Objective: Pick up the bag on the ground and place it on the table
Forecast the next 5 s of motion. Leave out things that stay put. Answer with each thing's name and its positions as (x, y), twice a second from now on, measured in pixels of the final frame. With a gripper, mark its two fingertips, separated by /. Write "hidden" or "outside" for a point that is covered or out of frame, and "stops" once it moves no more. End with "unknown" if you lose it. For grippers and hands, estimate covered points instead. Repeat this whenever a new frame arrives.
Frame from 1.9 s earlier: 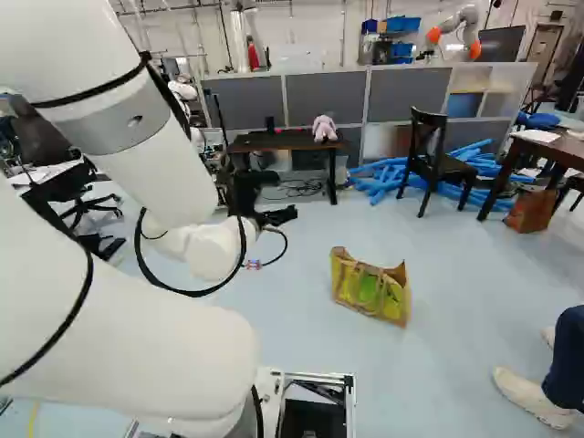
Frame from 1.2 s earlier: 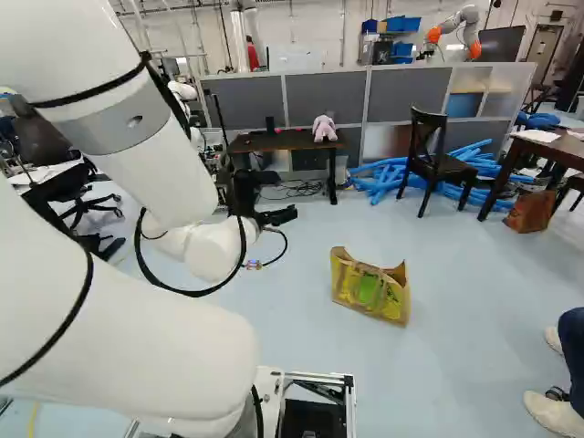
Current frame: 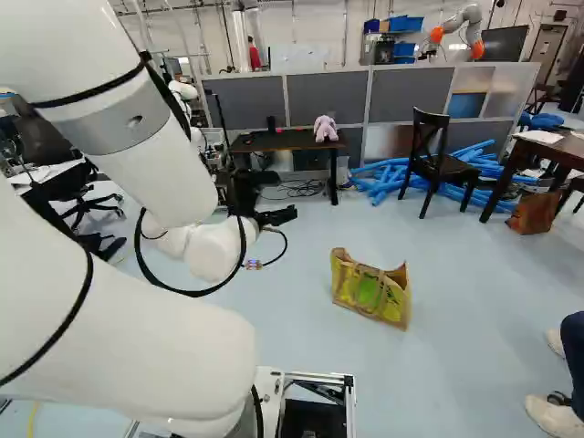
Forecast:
tan tote bag with yellow and green print: (371, 289) (366, 293) (356, 296) (335, 297) (312, 300) (300, 308) (295, 320) stops
robot's right gripper: (252, 207)/(293, 208) (252, 207)/(293, 208) (252, 207)/(293, 208) (252, 207)/(293, 208) (252, 207)/(293, 208) (252, 207)/(293, 208) (253, 205)/(293, 206) (256, 200)/(294, 200) (255, 209)/(290, 206) (253, 222)/(287, 216) (255, 238)/(287, 230)

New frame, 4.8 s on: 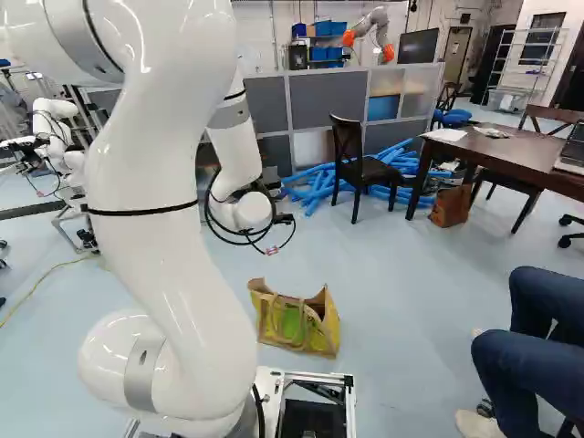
robot's right gripper: (254, 232)/(287, 225) (258, 248)/(289, 238) (263, 262)/(292, 250) (268, 276)/(296, 262) (271, 285)/(295, 267) (274, 292)/(293, 270) (277, 298)/(292, 275) (278, 303)/(292, 280) (280, 308)/(294, 285) (283, 312)/(297, 289) (284, 315)/(298, 293)

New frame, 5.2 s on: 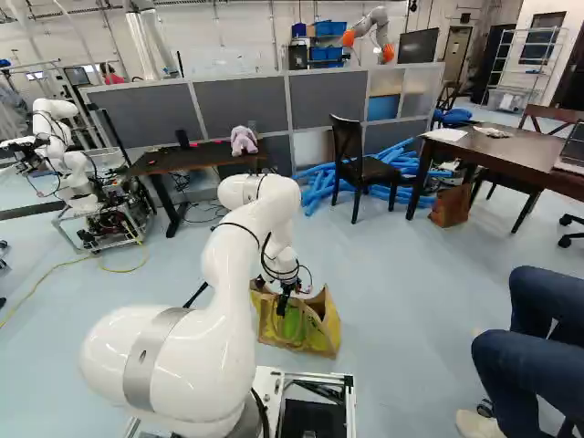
tan tote bag with yellow and green print: (295, 320) (295, 320) (295, 322) (295, 321) (293, 317) (291, 316) (290, 315) (286, 317) (281, 321) stops
robot's right gripper: (284, 317)/(298, 295) (285, 319)/(298, 298) (291, 312)/(293, 308) (291, 309)/(292, 308) (291, 304)/(292, 303) (291, 300)/(292, 300) (286, 299)/(287, 298) (276, 301)/(276, 301) (269, 307)/(270, 306) (267, 306)/(268, 305) (266, 301)/(267, 300)

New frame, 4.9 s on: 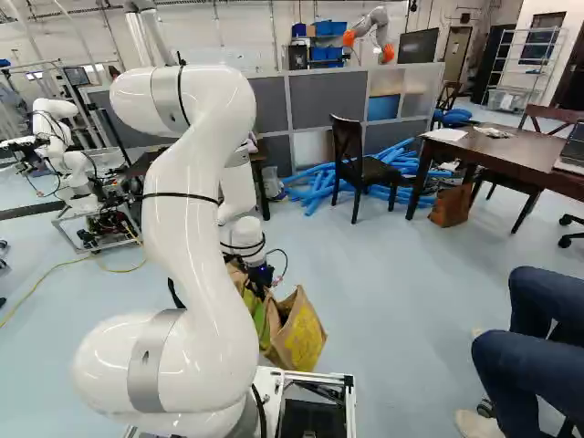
tan tote bag with yellow and green print: (276, 320) (279, 319) (283, 314) (287, 304) (288, 295) (286, 285) (284, 276) (281, 267) (277, 258) (274, 250) (270, 242)
robot's right gripper: (266, 302)/(267, 301) (267, 298)/(268, 297) (271, 294)/(272, 294) (279, 279)/(280, 279) (280, 268)/(281, 268) (278, 259)/(279, 258) (274, 250)/(275, 250) (271, 243)/(272, 242) (266, 235)/(267, 235) (262, 228)/(264, 227) (259, 219)/(260, 218)

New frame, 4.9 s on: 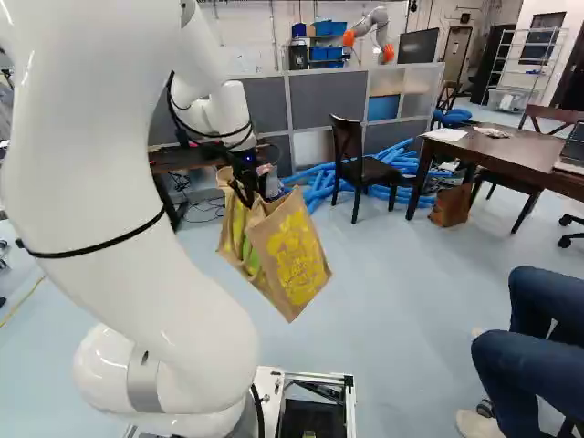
tan tote bag with yellow and green print: (272, 244) (263, 233) (254, 223) (249, 213) (247, 203) (245, 197) stops
robot's right gripper: (260, 220)/(261, 220) (250, 210)/(251, 209) (241, 199)/(243, 199) (238, 189)/(239, 188) (235, 178)/(237, 177) stops

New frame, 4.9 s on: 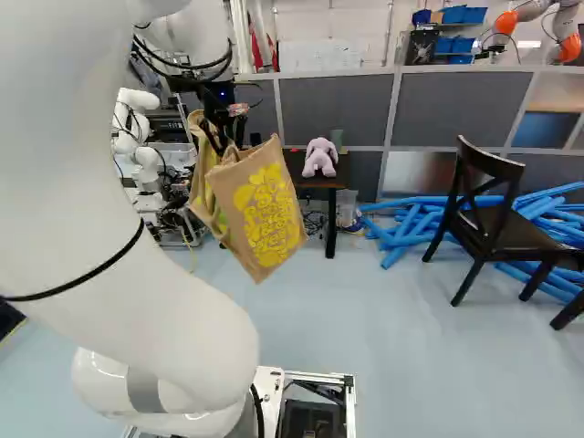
tan tote bag with yellow and green print: (245, 197) (245, 197) (245, 197) (246, 197) (246, 197) (245, 197) (245, 197) (245, 197) (248, 196) (257, 193) (266, 195)
robot's right gripper: (234, 174)/(236, 174) (234, 174)/(236, 174) (234, 174)/(236, 174) (234, 174)/(236, 174) (234, 174)/(236, 174) (234, 174)/(236, 174) (234, 174)/(236, 174) (234, 174)/(236, 174) (237, 173)/(239, 172) (246, 170)/(248, 170) (255, 176)/(257, 175)

